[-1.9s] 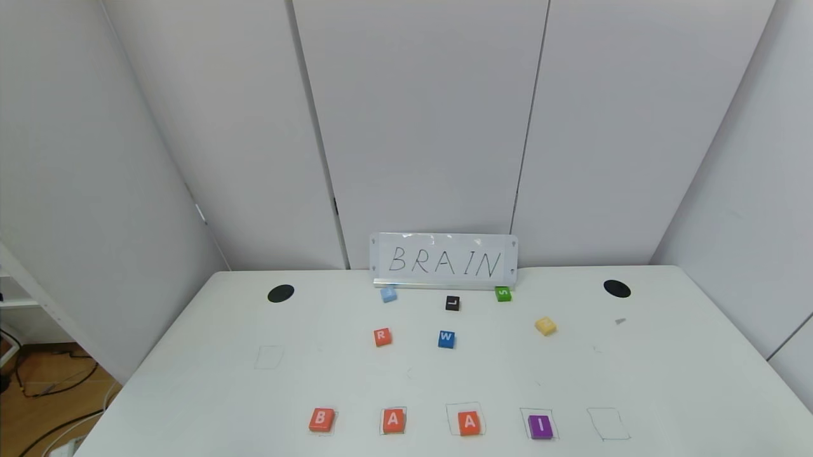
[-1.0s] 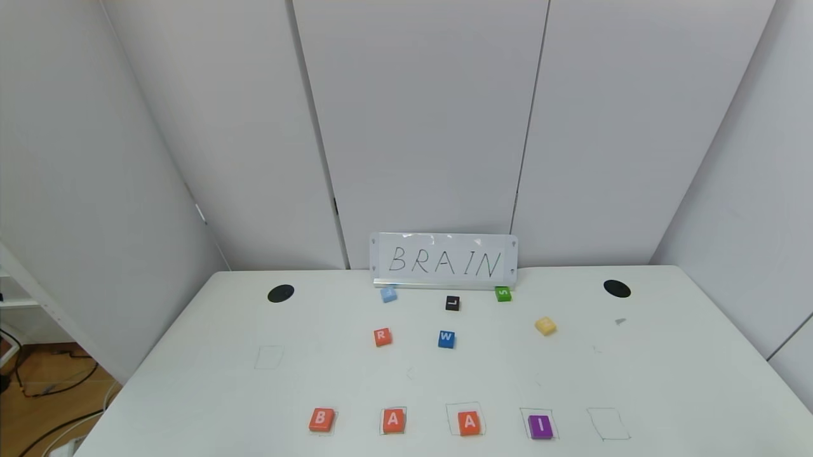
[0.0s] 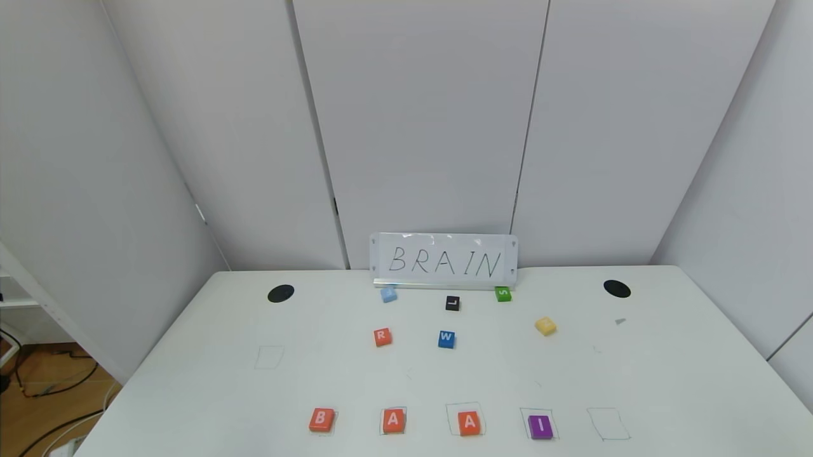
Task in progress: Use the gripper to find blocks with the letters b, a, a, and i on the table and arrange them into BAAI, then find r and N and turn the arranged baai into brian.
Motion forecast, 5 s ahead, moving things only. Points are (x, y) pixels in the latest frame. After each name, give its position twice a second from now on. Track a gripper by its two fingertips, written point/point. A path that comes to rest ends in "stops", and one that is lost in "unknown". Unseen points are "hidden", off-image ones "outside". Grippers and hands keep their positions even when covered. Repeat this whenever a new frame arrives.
robot's left gripper: outside outside outside (39, 193)/(139, 200) (185, 237)/(257, 244) (246, 277)/(307, 283) (285, 307)/(349, 310) (330, 368)/(395, 371) (351, 402)/(413, 408) (353, 413)/(414, 420) (356, 416)/(415, 422)
robot's right gripper: outside outside outside (789, 216)/outside (695, 244)/(770, 247) (668, 255)/(738, 259) (668, 257)/(738, 261) (672, 253)/(743, 259) (670, 255)/(740, 262) stops

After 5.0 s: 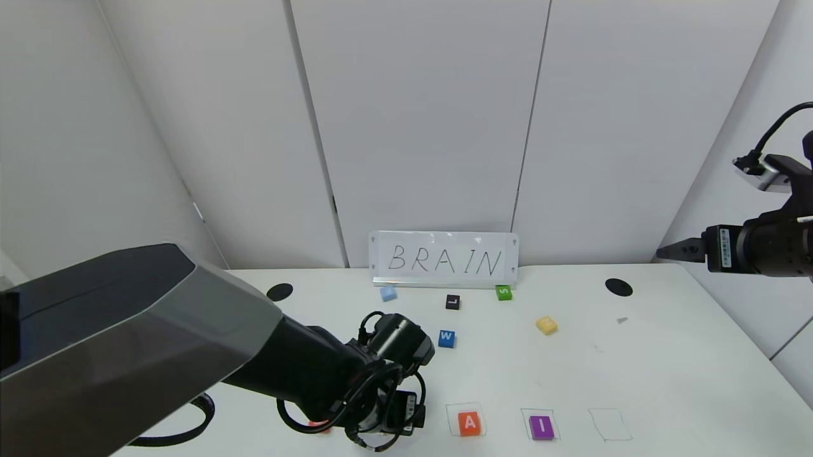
robot's left gripper: (356, 416)/(415, 422) (356, 421)/(415, 428) (356, 422)/(414, 430) (373, 425)/(398, 428) (377, 425)/(393, 427) (375, 416)/(392, 418) (336, 364)/(353, 364) (272, 326)/(289, 325) (232, 341)/(248, 341) (249, 362)/(264, 362) (256, 361)/(271, 361)

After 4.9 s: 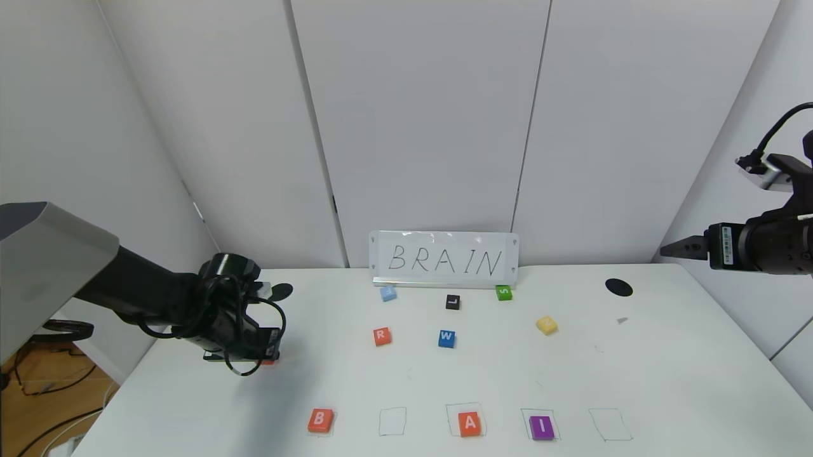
robot's left gripper: (256, 362)/(271, 361) (255, 363)/(270, 362) (254, 364)/(269, 364) (255, 364)/(270, 363) (255, 364)/(270, 363) (246, 363)/(280, 360) (237, 359)/(283, 355) (233, 346)/(285, 339) (247, 340)/(305, 327) (287, 341)/(346, 323) (316, 334)/(371, 320)

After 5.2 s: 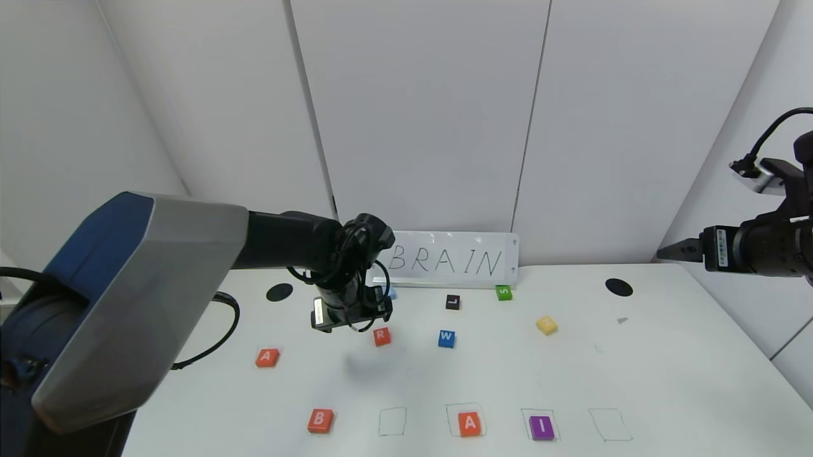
orange block with letter R: (382, 336) (382, 336) (382, 336) (382, 336) (382, 336) (381, 337) (377, 338) (378, 337) (381, 333) (376, 343) (370, 355)
robot's left gripper: (330, 331)/(383, 319) (353, 336)/(403, 328) (353, 340)/(402, 332) (351, 341)/(399, 333) (350, 342)/(398, 334) (359, 342)/(389, 337) (368, 342)/(382, 340) (367, 340)/(381, 338) (371, 333)/(385, 332) (367, 339)/(383, 338) (367, 368)/(384, 368)

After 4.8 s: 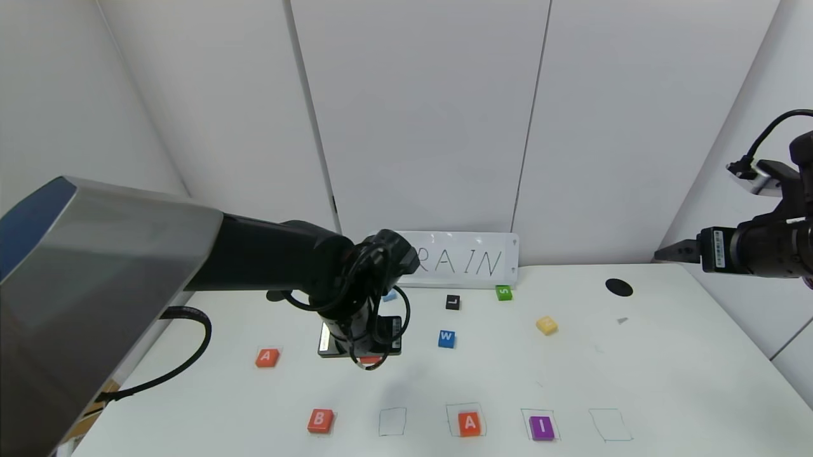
orange block with letter R: (370, 355) hidden hidden hidden hidden hidden hidden hidden hidden (391, 423) (391, 423)
robot's left gripper: (362, 356)/(379, 355) (374, 396)/(392, 396) (375, 418)/(392, 420) (383, 424)/(399, 426) (382, 430)/(399, 432) (383, 430)/(399, 431) (382, 428)/(399, 429) (373, 428)/(406, 431) (366, 426)/(415, 431) (362, 420)/(418, 425) (346, 392)/(406, 398)

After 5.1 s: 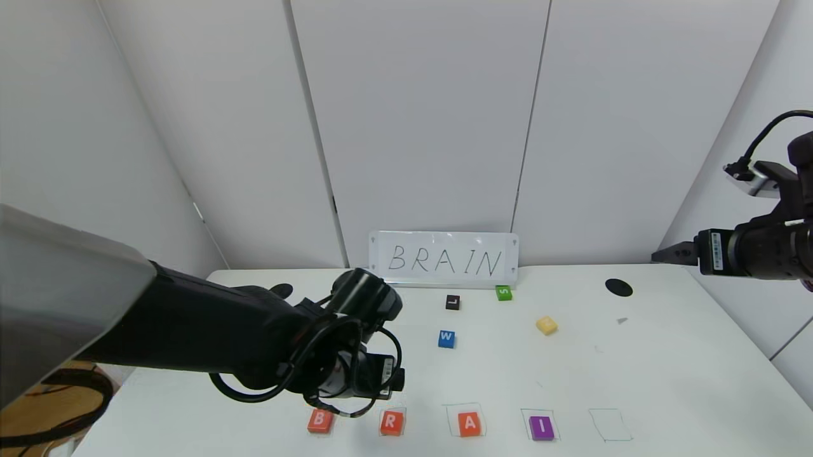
robot's left gripper: (338, 381)/(399, 386) (310, 349)/(373, 355) (291, 320)/(357, 327) (276, 281)/(339, 290) (260, 269)/(319, 271) (262, 273)/(320, 276) (263, 276)/(320, 280) (266, 280)/(322, 284) (268, 283)/(324, 287) (271, 287)/(327, 292) (273, 290)/(328, 294)
robot's right gripper: (661, 262)/(730, 268) (658, 263)/(726, 270) (647, 263)/(714, 272) (620, 271)/(685, 281) (573, 287)/(634, 303) (548, 295)/(604, 323) (529, 305)/(577, 338) (533, 313)/(578, 348) (536, 317)/(580, 351) stops

